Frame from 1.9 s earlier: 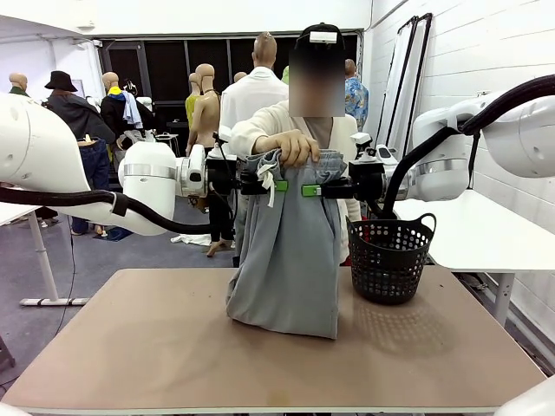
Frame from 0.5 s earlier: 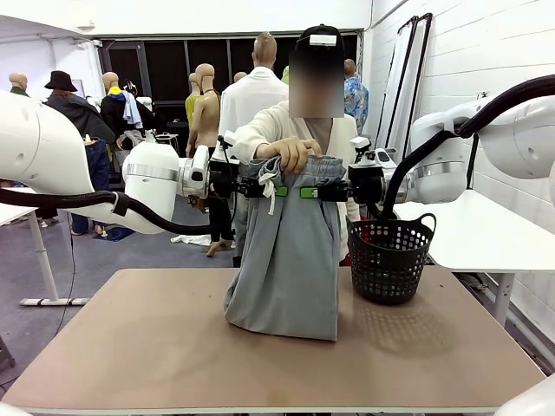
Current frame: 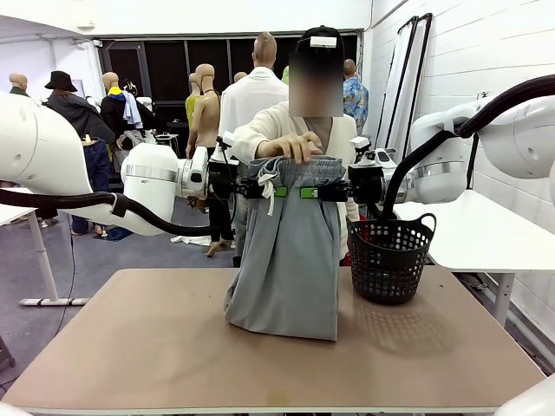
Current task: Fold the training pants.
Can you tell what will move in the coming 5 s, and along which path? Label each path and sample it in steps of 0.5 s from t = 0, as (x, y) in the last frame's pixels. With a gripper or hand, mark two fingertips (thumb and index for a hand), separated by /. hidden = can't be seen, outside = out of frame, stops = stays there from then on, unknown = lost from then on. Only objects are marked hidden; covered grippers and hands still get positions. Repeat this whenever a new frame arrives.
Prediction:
grey training pants: (286, 250) (286, 250) (286, 250) (286, 250) (286, 250) (286, 250) (286, 250) (285, 254) (283, 256) (280, 257) (277, 242)
black perforated basket: (390, 259) (390, 259) (390, 259) (390, 259) (390, 259) (390, 259) (390, 259) (399, 239) (408, 217) (414, 198) (429, 195)
hand on the left: (322, 153)/(321, 145) (328, 132)/(329, 117) outside outside outside outside outside (366, 211)/(374, 221) (380, 201)/(389, 210) (404, 186)/(415, 192) (436, 178)/(444, 184)
robot's left gripper: (286, 192)/(286, 191) (286, 192)/(286, 191) (286, 192)/(286, 191) (286, 192)/(286, 191) (286, 192)/(286, 191) (286, 192)/(286, 191) (286, 192)/(286, 191) (285, 195)/(285, 194) (277, 208)/(276, 208) (273, 211)/(273, 211) (271, 185)/(271, 185)
robot's right gripper: (300, 192)/(301, 193) (300, 192)/(301, 193) (300, 192)/(301, 193) (300, 192)/(301, 193) (300, 192)/(301, 193) (300, 192)/(301, 193) (300, 192)/(301, 193) (299, 195)/(299, 196) (293, 207)/(294, 208) (288, 210)/(289, 211) (283, 187)/(283, 187)

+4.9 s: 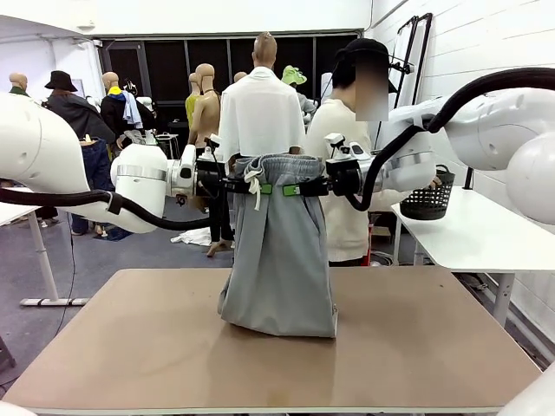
grey training pants: (277, 249) (275, 216) (274, 205) (274, 205) (274, 203) (275, 213) (274, 224) (273, 237) (272, 245) (272, 247) (271, 266)
black perforated basket: (427, 193) (440, 200) stops
hand on the left: (433, 177)/(441, 182) (447, 182)/(456, 193) (443, 190)/(449, 199) (401, 214)/(407, 218) (387, 253)/(383, 263) (375, 259)/(372, 268) (369, 263)/(366, 271) outside outside outside outside
robot's left gripper: (271, 190)/(271, 190) (271, 155)/(270, 154) (268, 143)/(268, 142) (270, 142)/(269, 142) (270, 142)/(270, 142) (272, 149)/(271, 148) (271, 170)/(270, 169) (265, 194)/(264, 194) (264, 203)/(263, 203) (264, 205)/(263, 205) (259, 233)/(259, 234)
robot's right gripper: (283, 192)/(284, 192) (281, 157)/(282, 157) (278, 143)/(279, 144) (279, 143)/(280, 144) (280, 142)/(280, 144) (280, 150)/(280, 151) (278, 171)/(279, 172) (277, 195)/(277, 196) (277, 205)/(277, 205) (278, 207)/(278, 207) (276, 233)/(277, 233)

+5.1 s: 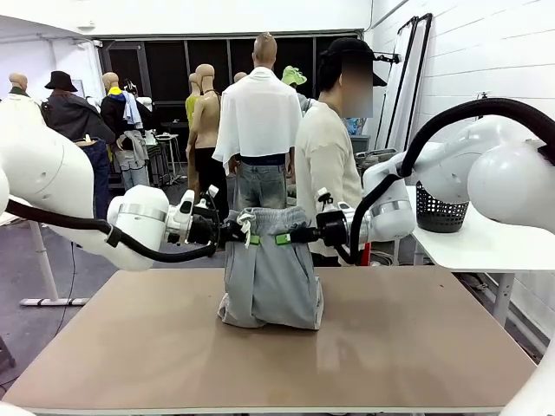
grey training pants: (271, 270) (271, 284) (271, 289) (271, 289) (271, 291) (271, 295) (271, 296) (271, 296) (271, 299) stops
robot's left gripper: (258, 240)/(258, 241) (259, 258)/(258, 259) (264, 266)/(263, 267) (264, 264)/(263, 265) (265, 268)/(264, 270) (266, 275)/(265, 277) (265, 276)/(264, 278) (266, 277)/(265, 279) (259, 271)/(254, 280) (248, 266)/(238, 284) (235, 263)/(223, 283)
robot's right gripper: (276, 240)/(276, 239) (278, 259)/(278, 258) (279, 265)/(279, 264) (280, 264)/(279, 263) (280, 268)/(280, 267) (282, 276)/(281, 275) (282, 278)/(281, 276) (282, 278)/(281, 276) (291, 279)/(287, 274) (305, 276)/(296, 263) (326, 275)/(313, 262)

